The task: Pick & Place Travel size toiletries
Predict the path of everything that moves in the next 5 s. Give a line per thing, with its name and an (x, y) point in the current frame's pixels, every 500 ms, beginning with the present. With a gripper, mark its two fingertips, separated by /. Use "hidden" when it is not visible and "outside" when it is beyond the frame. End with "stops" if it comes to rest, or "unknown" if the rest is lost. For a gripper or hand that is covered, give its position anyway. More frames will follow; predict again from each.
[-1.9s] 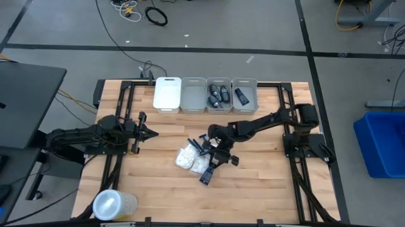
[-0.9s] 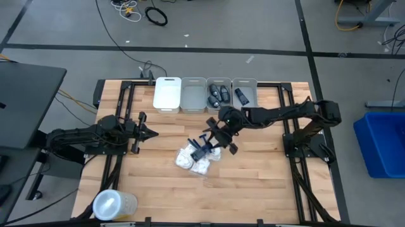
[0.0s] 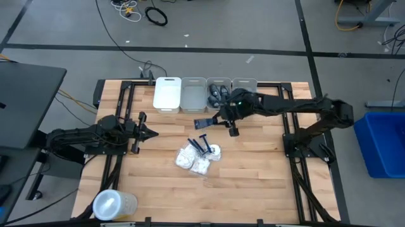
dark blue toiletry tube: (204, 123) (213, 108) (224, 93) (234, 83) (247, 76) (246, 86) (247, 95) (249, 100) (250, 102) hidden hidden
robot's right gripper: (214, 124)/(213, 119) (222, 112)/(222, 106) (232, 98)/(234, 94) (240, 88)/(244, 85) (249, 82)/(253, 80) (248, 92)/(252, 90) (247, 94)/(252, 92) (246, 95)/(252, 92) (234, 96)/(241, 91) (226, 105)/(231, 96) (223, 113)/(226, 105)

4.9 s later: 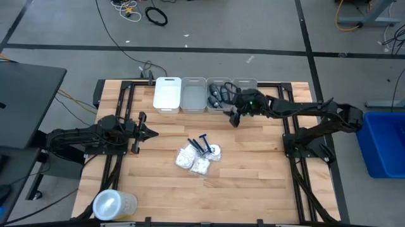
robot's right gripper: (223, 112)/(227, 103) (221, 117)/(224, 109) (214, 119)/(217, 110) (211, 122)/(213, 114) (212, 134)/(214, 126) (222, 143)/(222, 137) (225, 149)/(224, 143) (223, 151)/(220, 144) (222, 150)/(219, 143) (222, 149)/(219, 144) (222, 149)/(220, 146)

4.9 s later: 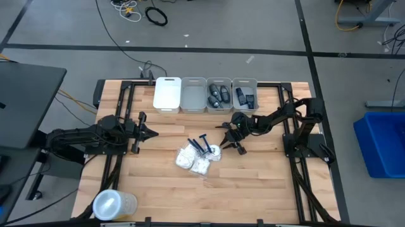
clear bag of white items: (213, 152) (214, 152) (214, 152) (214, 152) (213, 151) (213, 148) (213, 144) (208, 136) (209, 130) (209, 121) (209, 111)
robot's right gripper: (222, 149)/(220, 146) (222, 149)/(221, 147) (221, 148)/(221, 147) (221, 148)/(221, 148) (220, 146)/(220, 146) (220, 145)/(220, 145) (217, 141)/(217, 141) (212, 133)/(212, 133) (212, 125)/(212, 125) (212, 122)/(212, 122) (210, 107)/(210, 107)

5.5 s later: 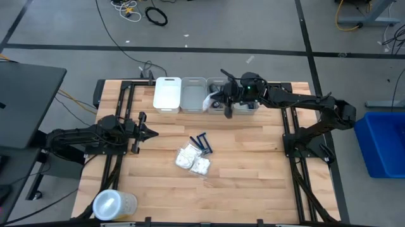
clear bag of white items: (208, 102) (205, 92) (202, 82) (198, 79) (194, 80) (190, 82) (189, 82) (190, 95) (194, 102) stops
robot's right gripper: (211, 97)/(211, 97) (210, 92)/(210, 92) (207, 79)/(207, 79) (200, 71)/(200, 71) (193, 73)/(193, 73) (193, 78)/(193, 78) (191, 76)/(191, 76) (190, 81)/(191, 77) (189, 83)/(192, 76) (185, 86)/(188, 78) (181, 98)/(183, 89)

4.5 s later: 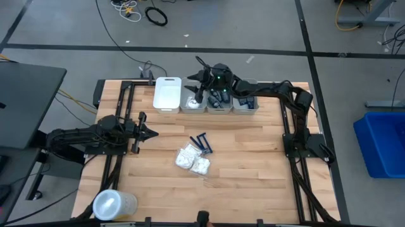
robot's right gripper: (185, 86)/(188, 78) (181, 98)/(183, 89) (184, 106)/(185, 99) (197, 123)/(197, 119) (220, 133)/(220, 130) (236, 136)/(236, 135) (244, 136)/(244, 136) (248, 135)/(248, 135) (252, 133)/(252, 133) stops

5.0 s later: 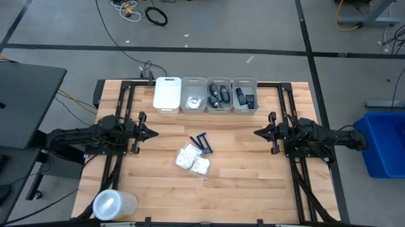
robot's left gripper: (158, 134)/(158, 135) (158, 134)/(158, 135) (158, 134)/(158, 135) (154, 131)/(154, 131) (154, 127)/(154, 128) (165, 118)/(165, 118) (182, 119)/(182, 120) (191, 125)/(191, 126) (191, 126)/(191, 126) (193, 124)/(193, 125) (197, 132)/(197, 133)

